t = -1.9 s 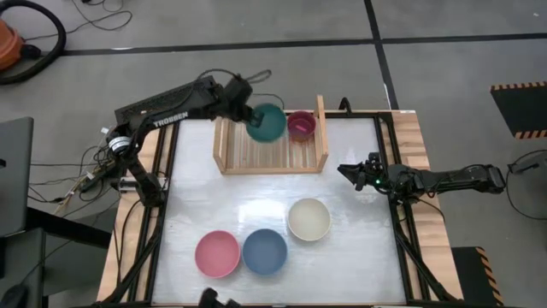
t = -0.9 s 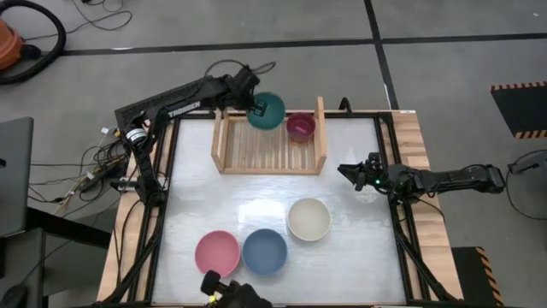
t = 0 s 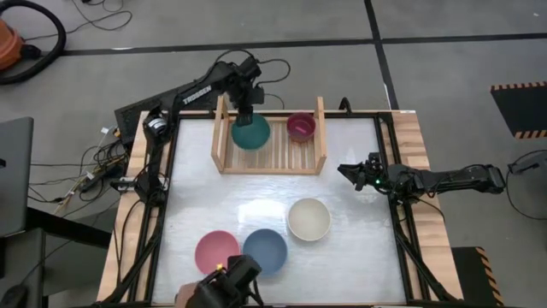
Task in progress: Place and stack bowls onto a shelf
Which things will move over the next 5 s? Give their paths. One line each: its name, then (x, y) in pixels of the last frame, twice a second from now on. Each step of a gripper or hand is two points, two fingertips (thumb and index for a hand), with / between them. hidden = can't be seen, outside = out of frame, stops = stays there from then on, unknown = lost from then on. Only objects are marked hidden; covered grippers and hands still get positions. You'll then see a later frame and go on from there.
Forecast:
teal bowl: (250, 131) (247, 130) (244, 130) (242, 129) (242, 126) (244, 124) (245, 123) (240, 121) (241, 122) stops
hand on the left: (208, 288)/(215, 273) (207, 283)/(215, 267) (206, 278)/(214, 261) (205, 273)/(214, 256) (207, 270)/(217, 255) (208, 268)/(218, 255) (207, 269)/(218, 255) (205, 270)/(214, 251) (207, 273)/(218, 254) (210, 276)/(221, 255) (211, 282)/(219, 259)
robot's left gripper: (252, 116)/(252, 116) (247, 112)/(247, 112) (250, 116)/(250, 116) (247, 114)/(247, 114) (247, 107)/(246, 109) (247, 104)/(246, 109) (244, 106)/(243, 110) (239, 101)/(238, 106) (243, 104)/(241, 111) (245, 105)/(243, 114) (246, 105)/(243, 117)

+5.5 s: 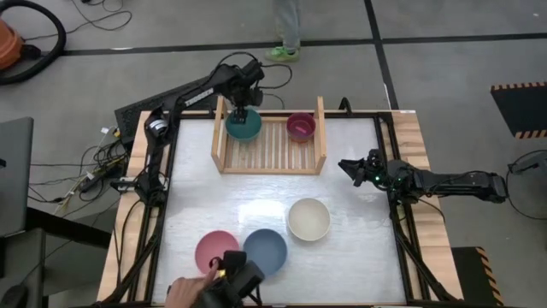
pink bowl: (217, 254) (217, 254) (217, 254) (217, 254) (217, 254) (217, 254) (217, 252) (215, 247) (230, 205) (248, 150) (249, 124)
robot's left gripper: (244, 100)/(243, 113) (241, 134)/(243, 148) (233, 194)/(233, 212) (220, 237)/(217, 254) (222, 223)/(220, 239) (225, 224)/(222, 240) (228, 229)/(228, 230) (221, 230)/(221, 230) (234, 188)/(234, 188) (246, 131)/(246, 131) (244, 93)/(244, 93)

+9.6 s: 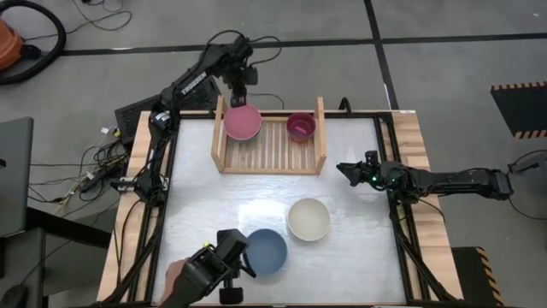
hand on the left: (194, 275)/(202, 256) (198, 276)/(206, 258) (200, 279)/(209, 260) (211, 305)/(218, 290) outside outside outside outside outside outside outside
robot's left gripper: (245, 93)/(245, 95) (246, 101)/(246, 101) (244, 102)/(244, 102) (260, 102)/(260, 102) (264, 161)/(264, 161) (263, 194)/(263, 194) (261, 205)/(261, 205) (263, 213)/(263, 213) (255, 219)/(256, 223) (259, 214)/(260, 226) (263, 222)/(264, 234)

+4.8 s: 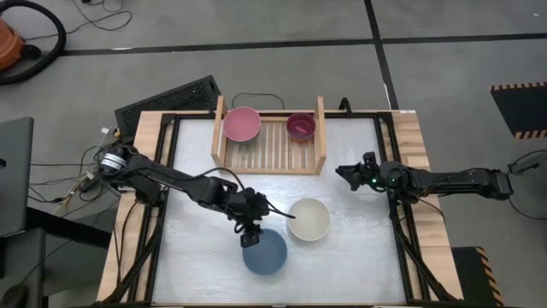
blue bowl: (265, 252) (265, 252) (264, 252) (263, 228) (249, 156) (242, 128) (240, 114) (241, 119) stops
hand on the left: outside outside outside outside outside outside (192, 285)/(204, 269) (198, 277)/(209, 263) (199, 273)/(209, 258) (201, 273)/(212, 258) (203, 274)/(218, 256)
robot's left gripper: (262, 220)/(264, 232) (265, 224)/(265, 236) (266, 233)/(266, 235) (261, 208)/(261, 208) (249, 136)/(249, 136) (234, 84)/(234, 84) (246, 94)/(246, 94) (247, 103)/(247, 103) (248, 106)/(248, 106) (249, 106)/(249, 107) (249, 97)/(246, 105)
robot's right gripper: (336, 170)/(339, 167) (335, 172)/(338, 169) (335, 172)/(338, 170) (335, 172)/(338, 170) (335, 172)/(338, 169) (337, 163)/(341, 162) (340, 156)/(344, 156) stops

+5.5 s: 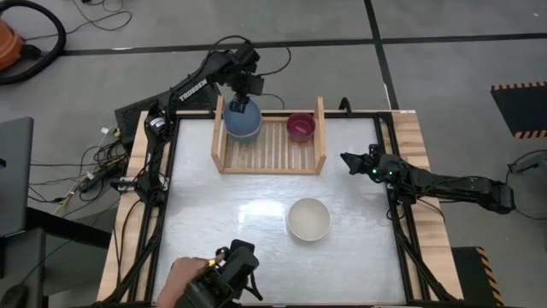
hand on the left: (205, 275)/(223, 255) (196, 287)/(208, 273) (188, 284)/(199, 267) (190, 288)/(201, 271) (191, 292)/(202, 275) outside outside outside outside outside outside
robot's left gripper: (251, 91)/(249, 100) (247, 97)/(247, 98) (240, 101)/(240, 101) (241, 107)/(241, 107) (244, 103)/(244, 103) (243, 128)/(243, 128) (229, 141)/(229, 141) (232, 135)/(232, 135) (227, 143)/(227, 143) (254, 136)/(254, 136) (293, 162)/(293, 168)

